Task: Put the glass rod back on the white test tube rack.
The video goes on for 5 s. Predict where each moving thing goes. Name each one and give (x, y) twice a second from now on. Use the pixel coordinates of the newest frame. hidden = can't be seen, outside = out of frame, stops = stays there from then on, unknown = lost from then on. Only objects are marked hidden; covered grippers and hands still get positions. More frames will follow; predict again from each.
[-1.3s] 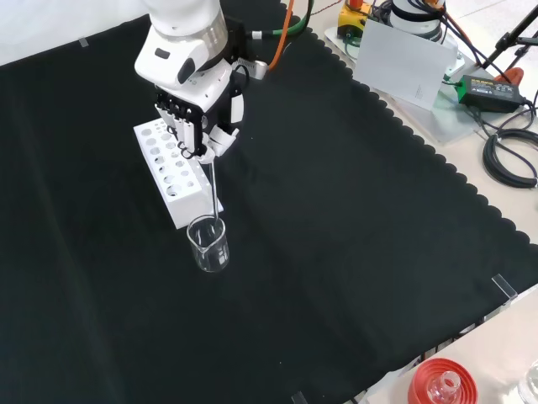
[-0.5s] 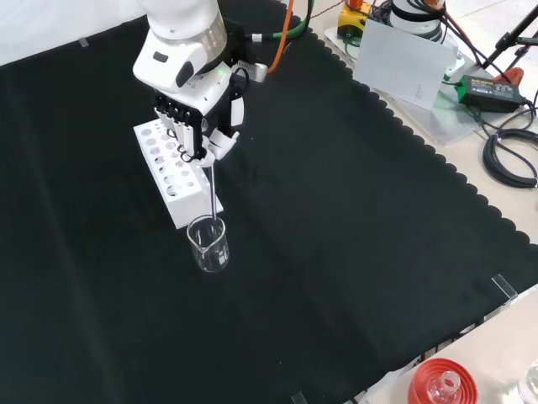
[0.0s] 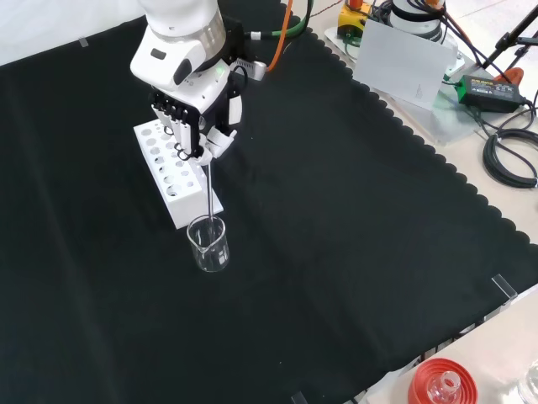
glass rod: (210, 205) (200, 181) (190, 157) (179, 134) (166, 114) (154, 94) (146, 81) (143, 75) (140, 76) (144, 79) (147, 82)
robot's hand: (206, 144) (197, 121) (188, 94) (177, 69) (164, 47) (153, 33) (144, 22) (140, 18) (138, 18) (140, 21) (145, 28)

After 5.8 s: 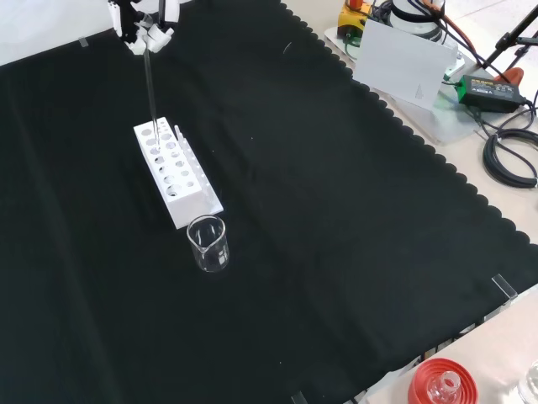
glass rod: (152, 95) (153, 100) (153, 103) (150, 113) (146, 123) (145, 130) stops
robot's hand: (147, 40) (149, 45) (149, 47) (145, 58) (139, 69) (131, 80) (130, 87) (133, 89) (130, 88) (127, 91) (124, 92)

